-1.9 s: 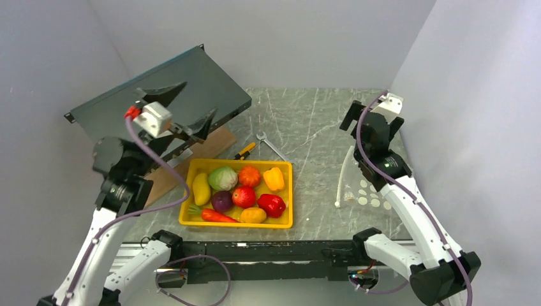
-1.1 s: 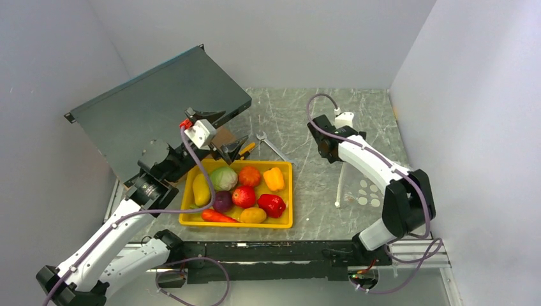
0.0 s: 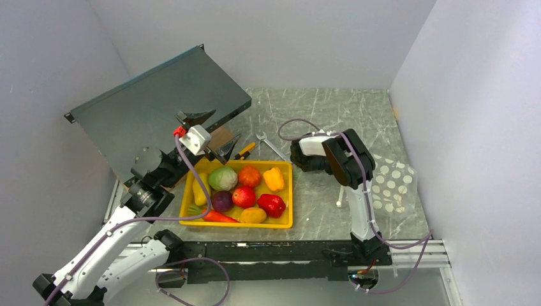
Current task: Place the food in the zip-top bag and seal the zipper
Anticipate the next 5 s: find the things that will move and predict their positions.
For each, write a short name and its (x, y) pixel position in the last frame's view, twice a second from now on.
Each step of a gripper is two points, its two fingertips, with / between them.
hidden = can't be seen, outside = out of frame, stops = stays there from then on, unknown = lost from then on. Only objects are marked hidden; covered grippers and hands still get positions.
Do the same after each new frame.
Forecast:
clear dotted zip-top bag: (379, 182) (364, 175) (347, 177) (340, 181) (335, 183) (334, 183) (330, 183) stops
red bell pepper: (271, 205) (271, 205) (271, 205) (271, 205) (271, 205) (271, 205) (273, 205) (276, 205) (274, 202) (294, 192) (306, 185)
robot's left gripper: (216, 111)/(240, 133) (218, 112)/(241, 134) (233, 120)/(253, 142) (254, 150)/(273, 166) (256, 183)/(279, 192) (257, 194)/(280, 206) (261, 198)/(280, 213) (262, 196)/(280, 211) (263, 194)/(279, 206) (289, 176)/(304, 189) (295, 177)/(309, 188)
robot's right gripper: (354, 168)/(354, 168) (348, 156)/(348, 156) (332, 167)/(332, 167) (326, 175)/(326, 175) (322, 178)/(322, 178) (320, 177)/(320, 177) (317, 176)/(317, 176) (316, 175)/(316, 175) (315, 175)/(315, 175) (312, 177)/(312, 177) (312, 178)/(312, 178)

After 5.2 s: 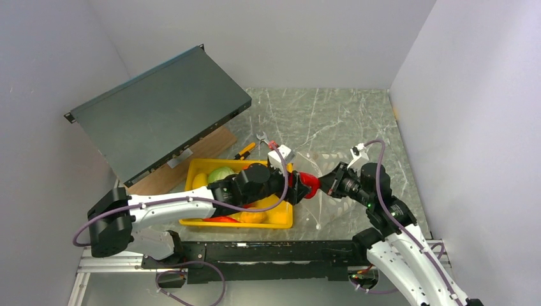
clear dotted zip-top bag: (330, 188) (330, 188) (323, 182) (318, 183) (313, 184) (321, 181) (326, 181) stops
red bell pepper: (306, 185) (304, 186) (301, 200) (303, 196) (304, 193) (316, 191) (328, 193) (335, 197) stops
robot's left gripper: (295, 177)/(310, 189) (293, 178)/(309, 193) (294, 188)/(306, 207) (308, 182)/(323, 203) (298, 181)/(316, 202) (267, 179)/(289, 194) (244, 195)/(268, 203) (258, 187)/(282, 189) (234, 195)/(259, 194) (228, 194)/(252, 192) (236, 196)/(253, 196)
robot's right gripper: (314, 180)/(314, 180) (316, 180)/(316, 180) (309, 174)/(309, 174) (307, 175)/(307, 175) (310, 174)/(310, 174) (325, 171)/(325, 171) (340, 169)/(341, 169) (328, 175)/(328, 175) stops

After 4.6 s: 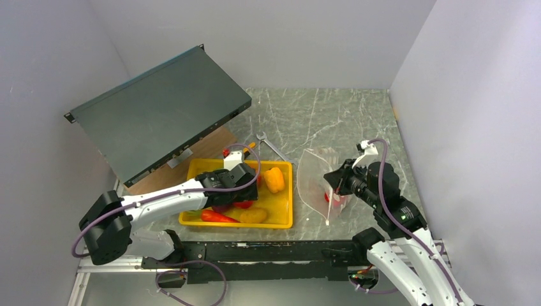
clear dotted zip-top bag: (324, 184) (324, 184) (324, 184) (325, 184) (325, 184) (323, 186) (319, 187) (317, 186) (316, 186) (324, 187) (335, 192)
red bell pepper: (336, 197) (336, 198) (336, 198) (336, 198) (336, 198) (333, 199) (328, 199) (326, 199) (324, 199) (332, 200) (341, 201)
round red apple: (244, 197) (248, 195) (267, 191) (304, 193) hidden hidden (319, 195) (315, 195) (312, 196) (319, 195) (323, 195)
robot's left gripper: (230, 195)/(253, 193) (235, 196)/(253, 196) (258, 178)/(272, 182) (312, 184)/(324, 201) (306, 182)/(317, 201) (305, 178)/(316, 194) (313, 174)/(326, 190) (303, 171)/(323, 189) (291, 175)/(312, 192) (285, 185)/(304, 198) (305, 199)/(312, 205)

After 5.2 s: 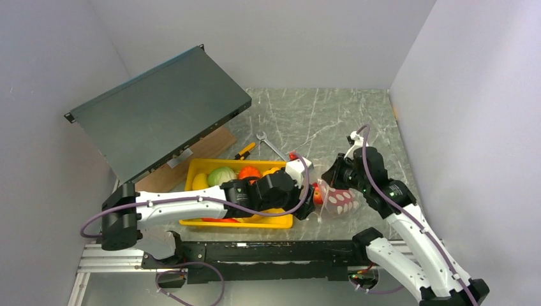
clear dotted zip-top bag: (337, 196) (327, 188) (325, 187) (319, 185) (318, 187) (317, 189) (317, 189) stops
red bell pepper: (341, 201) (343, 199) (341, 198) (331, 195) (330, 196) (330, 196) (330, 196) (328, 197) stops
round red apple: (322, 194) (323, 189) (325, 183) (323, 178) (322, 178) (321, 178) (320, 178) (319, 180) (316, 181) stops
yellow-orange potato: (253, 216) (253, 216) hidden hidden (246, 216) (246, 216) (260, 196) (294, 187) (307, 192) (305, 193) (310, 199)
robot's left gripper: (299, 195)/(315, 207) (270, 188)/(291, 202) (249, 199)/(271, 209) (244, 200)/(267, 209) (241, 200)/(263, 210) (253, 204)/(266, 211) (260, 188)/(270, 193) (294, 174)/(302, 179) (304, 179)/(312, 180) (299, 181)/(309, 178) (295, 182)/(314, 176)
robot's right gripper: (324, 175)/(324, 175) (333, 169)/(333, 169) (339, 162)/(339, 162) (330, 171)/(330, 171) (324, 173)/(324, 173) (322, 174)/(322, 174) stops

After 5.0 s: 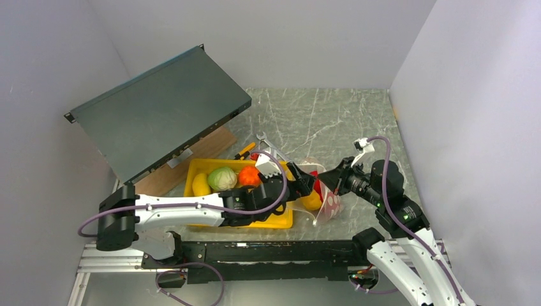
purple onion: hidden hidden hidden hidden hidden hidden (234, 196) (265, 193) (296, 192) (306, 197) (307, 203)
robot's left gripper: (294, 182)/(314, 177) (279, 177)/(301, 184) (236, 188)/(261, 198) (203, 196)/(230, 198) (210, 193)/(235, 195) (215, 200)/(233, 202) (226, 189)/(245, 191) (263, 182)/(274, 190) (298, 189)/(311, 199) (301, 185)/(319, 196) (298, 183)/(318, 195)

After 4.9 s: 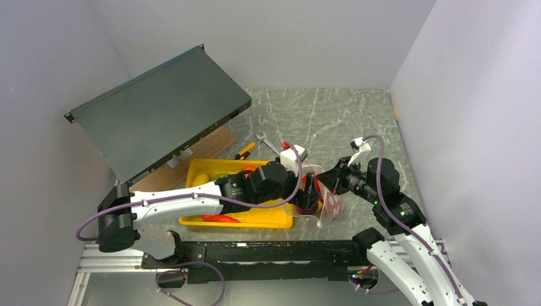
orange carrot with green top: (214, 216) (214, 216) (214, 216) hidden (214, 216) (216, 216) (221, 214) (226, 211) (240, 211) (265, 211) (290, 211)
robot's left gripper: (299, 184)/(320, 196) (278, 180)/(299, 191) (232, 187)/(257, 194) (210, 210)/(236, 212) (203, 214)/(224, 211) (204, 217)/(223, 211) (212, 213)/(225, 208) (213, 210)/(226, 205) (226, 202)/(239, 200) (254, 199)/(264, 203) (290, 209)/(297, 214)

